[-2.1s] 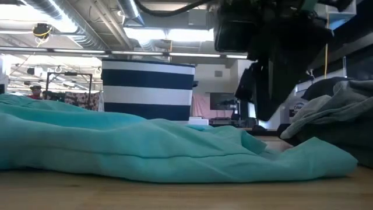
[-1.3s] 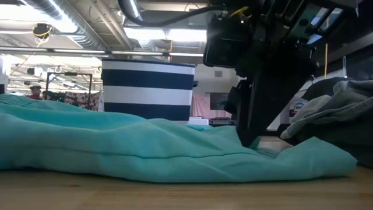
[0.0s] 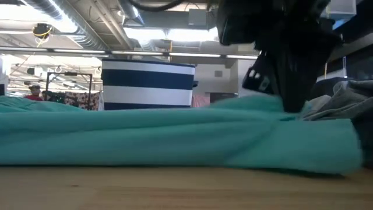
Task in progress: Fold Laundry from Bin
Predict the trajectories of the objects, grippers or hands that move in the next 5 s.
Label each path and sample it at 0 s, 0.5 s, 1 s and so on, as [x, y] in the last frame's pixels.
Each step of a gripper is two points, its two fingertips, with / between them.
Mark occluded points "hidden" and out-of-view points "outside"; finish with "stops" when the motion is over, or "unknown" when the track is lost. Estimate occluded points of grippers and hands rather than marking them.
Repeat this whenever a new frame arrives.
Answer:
turquoise drawstring shorts: [172, 136] [163, 148] [159, 151] [156, 152] [157, 156] [148, 77] [142, 73] [129, 74] [116, 81] [102, 89] [93, 98]
robot's right gripper: [296, 118]/[295, 119] [300, 55]/[286, 77] [324, 57]/[260, 91] outside/[292, 187] [337, 199]/[319, 190] [273, 22]/[273, 23] outside [237, 4]/[237, 4] [216, 22]/[216, 22] [189, 39]/[189, 39] [171, 64]/[171, 64]

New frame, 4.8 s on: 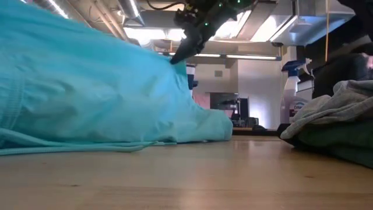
turquoise drawstring shorts: [93, 93] [93, 106] [88, 116] [87, 118] [87, 118] [87, 118] [88, 119] [88, 120] [89, 121] [87, 116] [85, 109]
robot's left gripper: outside outside outside outside outside outside outside outside [3, 130]/outside [41, 125]/outside [36, 139]/[35, 140]
robot's right gripper: [175, 63]/[175, 63] [170, 80]/[170, 80] [171, 102]/[172, 102] [171, 73]/[172, 73] [182, 69]/[183, 73] [172, 60]/[173, 65] [135, 24]/[136, 37] [119, 48]/[121, 58] [121, 52]/[124, 61] [134, 63]/[136, 69] [159, 75]/[155, 78]

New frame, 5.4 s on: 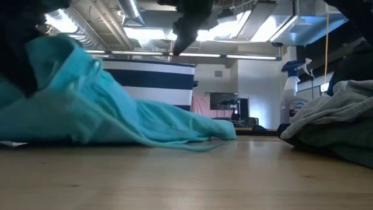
turquoise drawstring shorts: [83, 104] [83, 103] [83, 102] [83, 103] [83, 104] [83, 104] [87, 103] [93, 101] [99, 99] [107, 101] [114, 103]
robot's left gripper: [36, 96]/[35, 96] [49, 73]/[49, 73] [52, 75]/[52, 75] [59, 79]/[58, 79] [57, 78]/[56, 78] [57, 78]/[57, 78] [55, 82]/[53, 80] [12, 92]/outside [29, 85]/outside [31, 76]/outside [20, 63]/outside
robot's right gripper: [180, 46]/[175, 56] [220, 59]/[214, 70] [187, 22]/[182, 38] [144, 24]/[139, 40] [112, 82]/[118, 80] [64, 82]/[85, 69] [69, 88]/[78, 81] [90, 79]/[91, 79] [109, 70]/[110, 70] [131, 66]/[131, 67] [137, 76]/[137, 76]

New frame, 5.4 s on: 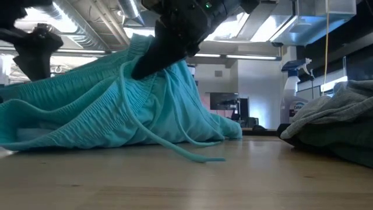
turquoise drawstring shorts: [119, 104] [123, 104] [126, 105] [125, 105] [122, 104] [129, 100] [135, 96] [134, 85] [133, 74] [135, 65] [180, 85]
robot's left gripper: [45, 90]/outside [33, 118]/outside [61, 110]/[23, 128] [41, 127]/outside [33, 126]/outside [69, 126]/[8, 158] [36, 124]/[32, 125] [38, 45]/[34, 44] outside outside [115, 54]/[114, 52]
robot's right gripper: [137, 77]/[137, 77] [138, 81]/[138, 81] [138, 81]/[138, 81] [141, 81]/[141, 82] [141, 82]/[142, 82] [143, 83]/[144, 84] [165, 66]/[165, 67] [185, 54]/[184, 56] [188, 41]/[187, 44] [196, 13]/[196, 18] [220, 55]/[220, 57]

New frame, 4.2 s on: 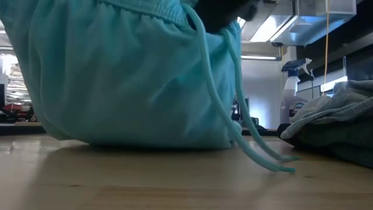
turquoise drawstring shorts: [133, 70] [156, 74] [184, 90] [189, 96] [186, 92] [188, 95] [193, 102] [191, 97] [185, 79] [181, 66] [177, 60]
robot's left gripper: outside outside [128, 67]/[127, 66] [143, 77]/[143, 76] [144, 73]/[144, 72] outside [106, 47]/[106, 44] [131, 33]/[130, 32] [140, 13]/[140, 12] outside outside
robot's right gripper: [190, 46]/[189, 49] [211, 23]/[211, 27] [216, 61]/[216, 63] [210, 74]/[210, 76] [212, 77]/[213, 79] [228, 4]/[227, 8] [231, 69]/[231, 71] [212, 55]/[212, 57] [200, 25]/[200, 27] [194, 8]/[194, 9] outside

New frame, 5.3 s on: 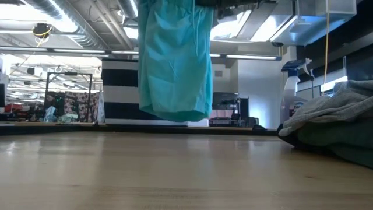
turquoise drawstring shorts: [175, 56] [178, 64] [184, 72] [175, 69] [165, 79] [165, 78] [164, 77] [181, 90] [186, 101] [182, 111] [170, 119]
robot's left gripper: outside [151, 1]/[151, 1] [152, 10]/[152, 10] [157, 1]/[157, 1] [146, 7]/[146, 7] [101, 44]/[101, 43] [105, 17]/[104, 15] [114, 51]/[114, 50] [127, 78]/[127, 76] [127, 93]/[127, 92] [123, 105]/[128, 96]
robot's right gripper: [196, 3]/[196, 4] [196, 20]/[196, 21] [202, 27]/[202, 28] [195, 28]/[195, 28] [187, 54]/[187, 55] [207, 81]/[206, 82] [198, 39]/[197, 41] [215, 54]/[214, 57] [211, 76]/[212, 78] [204, 95]/[205, 96] [202, 100]/[210, 110]

